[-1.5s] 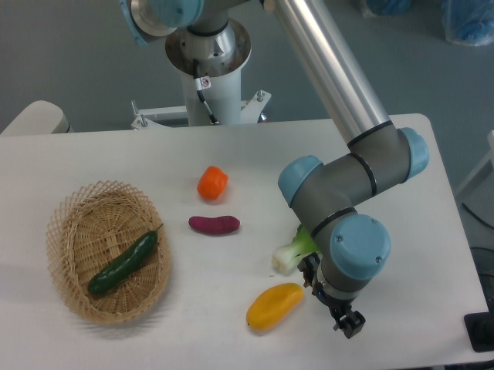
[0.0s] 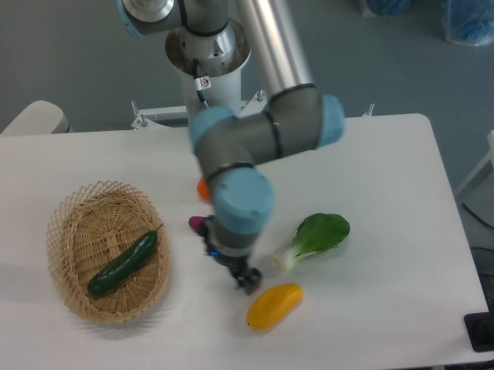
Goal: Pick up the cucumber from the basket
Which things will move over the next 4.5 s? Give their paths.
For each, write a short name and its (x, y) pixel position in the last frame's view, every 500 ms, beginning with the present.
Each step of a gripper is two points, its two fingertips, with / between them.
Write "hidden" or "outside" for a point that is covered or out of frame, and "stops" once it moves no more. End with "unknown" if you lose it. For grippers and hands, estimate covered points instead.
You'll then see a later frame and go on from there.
dark green cucumber: (124, 263) (124, 263) (124, 263) (124, 263) (123, 263) (147, 267) (179, 271) (256, 282) (311, 304) (330, 311)
gripper: (239, 282)/(211, 247) (159, 272)/(129, 240) (139, 275)/(110, 248) (135, 283)/(107, 256) (120, 274)/(118, 272) (124, 274)/(122, 271) (174, 283)/(170, 281) (253, 287)/(250, 284) (318, 317)/(314, 312) (329, 319)/(326, 315)

